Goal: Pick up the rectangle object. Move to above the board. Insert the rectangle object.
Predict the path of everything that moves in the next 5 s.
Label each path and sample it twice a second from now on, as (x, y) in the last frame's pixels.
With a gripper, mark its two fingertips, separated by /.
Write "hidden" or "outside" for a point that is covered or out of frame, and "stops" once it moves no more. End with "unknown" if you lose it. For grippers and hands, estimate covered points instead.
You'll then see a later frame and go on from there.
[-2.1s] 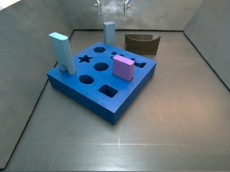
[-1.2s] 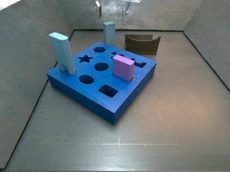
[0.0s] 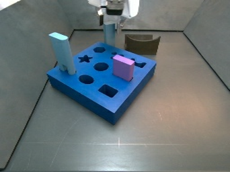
blue-grey rectangular peg: (110, 36) (110, 36) (109, 36) (110, 34) (110, 33) (108, 17) (105, 3) (104, 1) hidden hidden (104, 2)
gripper: (119, 33)/(103, 27) (116, 40)/(104, 32) (113, 38)/(107, 35) (113, 39)/(108, 35) (114, 38)/(109, 34) (112, 21)/(106, 18) (109, 3)/outside outside outside outside outside

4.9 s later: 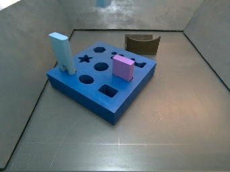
blue-grey rectangular peg: (103, 1) (107, 9) (110, 20) (107, 31) (105, 39) (104, 43) (105, 47) (98, 53) (94, 51) (98, 47) (99, 52)
gripper: outside (119, 11)/(102, 9) (125, 26)/(106, 25) (118, 39)/(98, 37) (116, 42)/(96, 42) (115, 45)/(97, 47) (113, 48)/(98, 51) (105, 53)/(92, 58) (103, 51)/(89, 57) (107, 46)/(93, 52) (105, 56)/(91, 62)

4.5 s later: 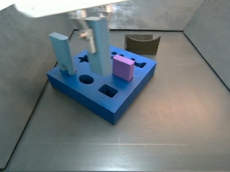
blue-grey rectangular peg: (98, 47) (99, 52) (100, 57) (103, 62) (107, 67) (107, 66) (108, 65) (108, 68) (108, 71) stops
gripper: (107, 46)/(93, 52) (105, 56)/(91, 62) (104, 62)/(91, 69) (108, 61)/(96, 68) (116, 64)/(104, 71) (116, 65)/(104, 71) (115, 63)/(105, 70) (114, 68)/(104, 75) (114, 69)/(105, 77) stops

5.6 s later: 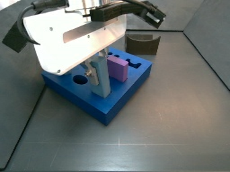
blue-grey rectangular peg: (99, 76) (99, 76) (99, 77) (97, 79) (96, 80) (96, 80) (95, 81) (94, 84) (93, 86) (92, 88) (93, 88)
blue board with shaped holes: (98, 79) (97, 79) (97, 79) (97, 80) (97, 81) (97, 81) (97, 82) (98, 84) (98, 86) stops
purple block: (118, 69) (117, 68) (117, 69) (116, 71) (116, 71) (116, 71) (116, 72) (116, 74) (116, 76) stops
gripper: (105, 76)/(96, 84) (104, 76)/(95, 84) (104, 76)/(94, 84) (103, 77)/(93, 85) (101, 79)/(91, 88) (101, 79)/(91, 88) (101, 79)/(91, 88) (100, 82)/(89, 92) (99, 84)/(88, 95) (98, 86)/(87, 96) (98, 86)/(86, 96)

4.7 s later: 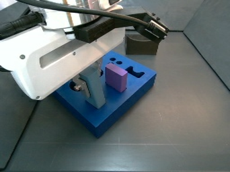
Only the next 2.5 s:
blue-grey rectangular peg: (92, 88) (93, 89) (103, 93) (106, 94) (109, 94) (113, 94)
blue board with shaped holes: (98, 87) (99, 88) (103, 89) (104, 89) (106, 89) (107, 89)
purple block: (116, 78) (117, 78) (123, 80) (125, 80) (127, 79) (129, 79)
gripper: (99, 86)/(87, 96) (100, 87)/(88, 97) (108, 95)/(97, 106) (116, 96)/(105, 106) (117, 97)/(106, 107) (116, 99)/(106, 108)

